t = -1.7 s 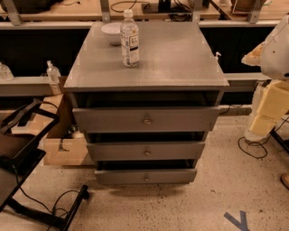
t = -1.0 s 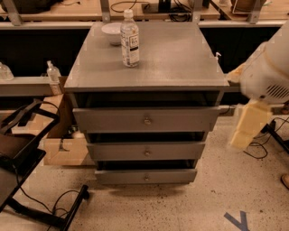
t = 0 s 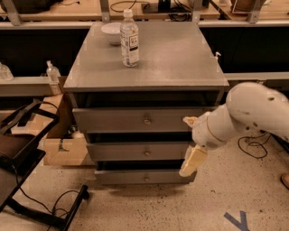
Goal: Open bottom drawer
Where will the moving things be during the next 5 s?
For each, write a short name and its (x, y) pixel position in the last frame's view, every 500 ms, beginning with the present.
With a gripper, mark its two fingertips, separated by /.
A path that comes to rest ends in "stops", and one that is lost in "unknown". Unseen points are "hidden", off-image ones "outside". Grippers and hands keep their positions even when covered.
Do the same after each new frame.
robot gripper with yellow fingers: (183, 119)/(182, 175) (181, 119)/(174, 168) (178, 127)/(169, 174) (177, 139)/(167, 186) (177, 152)/(168, 195) (176, 156)/(168, 196) (175, 159)/(168, 197) (173, 163)/(168, 200) (173, 168)/(169, 203) (175, 168)/(173, 202) (174, 165)/(174, 198)

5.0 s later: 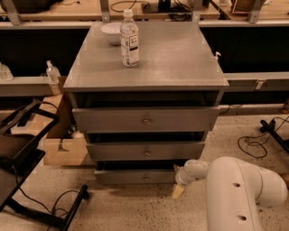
grey drawer with round knob: (146, 173) (146, 173) (146, 174) (146, 175) (145, 176) (145, 176) (145, 177) (145, 178) (145, 179) stops
robot gripper with yellow fingers: (174, 165)/(174, 198) (172, 164)/(172, 197) (171, 167)/(171, 193) (170, 172)/(170, 188) (169, 176)/(169, 183) (169, 176)/(168, 183) (169, 177)/(168, 185) (169, 179)/(169, 187) (169, 181)/(168, 189) (169, 183)/(168, 191) (169, 185)/(169, 192)

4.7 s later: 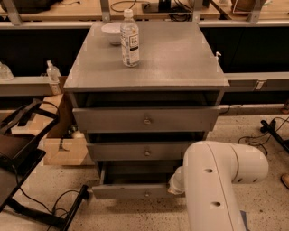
robot gripper with yellow fingers: (169, 184)/(168, 191) (169, 185)/(169, 192) (169, 186)/(169, 193) (169, 186)/(169, 194) (169, 186)/(169, 194) (169, 185)/(169, 199) (170, 184)/(169, 203) (170, 180)/(170, 209) (171, 176)/(170, 213) (172, 182)/(171, 207) (173, 188)/(172, 200)

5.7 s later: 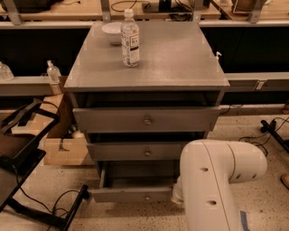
robot gripper with yellow fingers: (173, 189)/(172, 200) (173, 189)/(172, 200) (173, 189)/(172, 200) (173, 189)/(172, 200) (173, 189)/(172, 200) (173, 189)/(172, 200) (173, 189)/(172, 200) (174, 188)/(172, 203) (174, 185)/(172, 212) (173, 181)/(172, 215) (166, 177)/(166, 212)

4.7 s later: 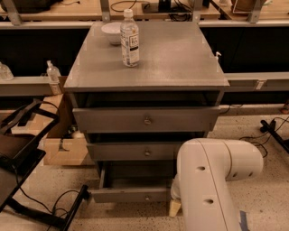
robot gripper with yellow fingers: (173, 180)/(172, 216) (162, 175)/(163, 210) (159, 174)/(160, 209) (160, 175)/(161, 209) (161, 176)/(162, 210) (170, 180)/(172, 214) (174, 184)/(175, 215) (174, 187)/(174, 209) (174, 191)/(174, 203) stops

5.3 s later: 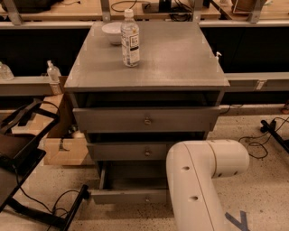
grey drawer with round knob: (145, 183) (145, 183) (145, 184) (145, 186) (145, 188) (145, 188) (145, 188) (145, 189) stops
robot gripper with yellow fingers: (174, 192)/(174, 201) (174, 192)/(174, 201) (175, 194)/(174, 204) (175, 197)/(175, 207) (176, 200)/(176, 211) (176, 200)/(176, 211) (176, 199)/(176, 212) (175, 198)/(179, 217) (174, 200)/(182, 223) stops

